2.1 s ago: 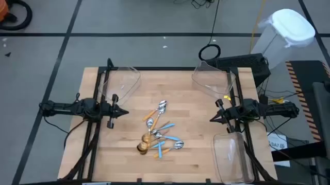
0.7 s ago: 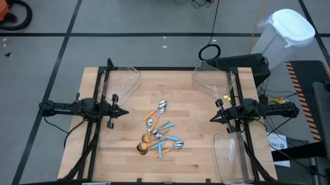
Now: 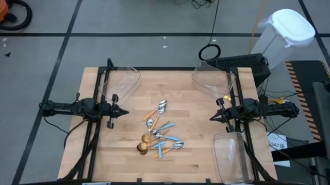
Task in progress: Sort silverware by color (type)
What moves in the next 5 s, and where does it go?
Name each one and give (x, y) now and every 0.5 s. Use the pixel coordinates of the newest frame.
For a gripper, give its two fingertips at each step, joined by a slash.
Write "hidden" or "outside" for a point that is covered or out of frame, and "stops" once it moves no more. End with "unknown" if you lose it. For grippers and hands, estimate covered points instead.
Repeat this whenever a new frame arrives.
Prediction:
robot's left gripper: (129, 113)/(129, 113) (129, 113)/(129, 113) (129, 113)/(129, 113) (129, 113)/(129, 113) (129, 112)/(129, 112) (128, 107)/(128, 107) (137, 113)/(137, 113) (149, 126)/(149, 126) (155, 127)/(155, 127) stops
robot's right gripper: (209, 121)/(209, 121) (208, 117)/(208, 116) (211, 110)/(211, 110) (198, 109)/(198, 109) (189, 114)/(189, 114) (184, 119)/(184, 119) (180, 123)/(180, 123) (173, 127)/(173, 124) (171, 128)/(171, 122) (171, 127)/(171, 122) (171, 125)/(171, 123)

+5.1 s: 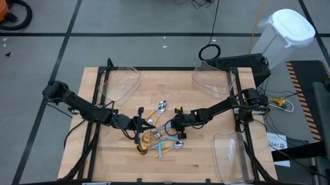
blue-handled utensil: (164, 127) (166, 126) (178, 126) (180, 129) (178, 128) (177, 127) stops
robot's left gripper: (156, 127)/(156, 127) (156, 127)/(156, 127) (156, 127)/(156, 127) (155, 124)/(155, 127) (161, 126)/(160, 135) (174, 128)/(173, 134) (175, 125)/(174, 131) (175, 123)/(174, 129) (174, 125)/(173, 127) stops
robot's right gripper: (171, 125)/(171, 123) (172, 123)/(172, 122) (182, 126)/(182, 125) (183, 130)/(183, 129) (180, 129)/(180, 128) (180, 128)/(180, 127) (181, 129)/(181, 128) (181, 130)/(182, 129) (182, 131)/(182, 130) (182, 133)/(182, 130) (184, 133)/(185, 125)

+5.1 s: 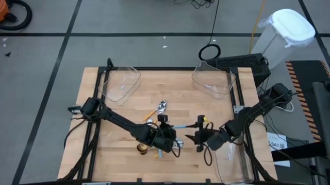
blue-handled utensil: (174, 127) (177, 133) (179, 138) (181, 142) (182, 142) (182, 143) (182, 143) (183, 143) (183, 143) (183, 143) (185, 136)
robot's left gripper: (173, 126)/(173, 126) (179, 135)/(179, 136) (181, 140)/(181, 141) (181, 141)/(181, 141) (180, 141)/(180, 142) (180, 141)/(180, 142) (181, 141)/(181, 142) (182, 142)/(182, 143) (182, 142)/(182, 143) (182, 141)/(182, 144) (180, 137)/(182, 147)
robot's right gripper: (185, 135)/(185, 127) (188, 143)/(188, 133) (188, 144)/(187, 135) (187, 143)/(187, 137) (187, 145)/(186, 141) (187, 144)/(186, 142) (187, 145)/(186, 141) (187, 146)/(186, 140) (187, 144)/(187, 142) stops

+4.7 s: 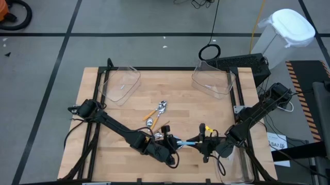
blue-handled utensil: (183, 143) (186, 130) (189, 117) (196, 96) (205, 78) (209, 75) (210, 77) (211, 81) (210, 83) stops
robot's left gripper: (181, 140)/(182, 144) (175, 136)/(178, 147) (161, 127)/(164, 134) (173, 132)/(174, 139) (174, 130)/(174, 137) (175, 124)/(175, 131) (175, 122)/(175, 129) (173, 130)/(173, 136) (170, 137)/(169, 144) stops
robot's right gripper: (187, 144)/(187, 142) (186, 138)/(186, 136) (196, 118)/(196, 116) (202, 99)/(203, 97) (210, 82)/(211, 80) (214, 76)/(216, 75) (213, 77)/(214, 76) (210, 79)/(211, 78) (210, 81)/(211, 79) (211, 81)/(214, 76) (204, 88)/(207, 82)

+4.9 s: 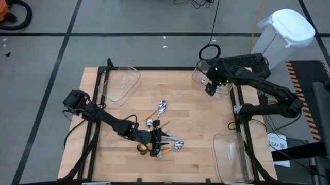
robot's left gripper: (170, 136)/(169, 143) (169, 136)/(168, 143) (168, 136)/(167, 143) (163, 137)/(162, 143) (154, 137)/(153, 143) (154, 135)/(153, 142) (154, 136)/(153, 142) (154, 136)/(154, 142) (154, 136)/(154, 143) (156, 136)/(155, 143) (158, 136)/(157, 143)
robot's right gripper: (205, 85)/(209, 80) (197, 105)/(198, 98) (190, 127)/(191, 119) (178, 136)/(179, 129) (172, 137)/(173, 131) (172, 139)/(173, 132) (172, 139)/(173, 133) (172, 137)/(173, 135) stops

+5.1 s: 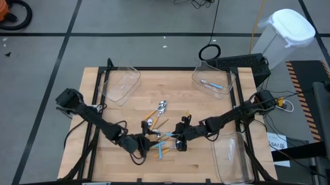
blue-handled spoon: (165, 134) (165, 130) (167, 130) (169, 134) (171, 135) (175, 136) (179, 136) (182, 137) (183, 139) (183, 142) (183, 142)
robot's left gripper: (159, 134)/(159, 142) (161, 126)/(161, 134) (157, 124)/(159, 130) (159, 126)/(160, 130) (160, 129)/(160, 130) (165, 133)/(165, 133) (170, 133)/(170, 133) (174, 137)/(174, 137) (174, 141)/(174, 141) (174, 143)/(174, 143) (174, 144)/(174, 144)
robot's right gripper: (171, 136)/(171, 134) (171, 135)/(171, 133) (175, 133)/(176, 131) (176, 137)/(176, 135) (175, 137)/(175, 133) (181, 139)/(181, 130) (191, 148)/(190, 141) (193, 145)/(192, 139) (193, 143)/(192, 139) stops

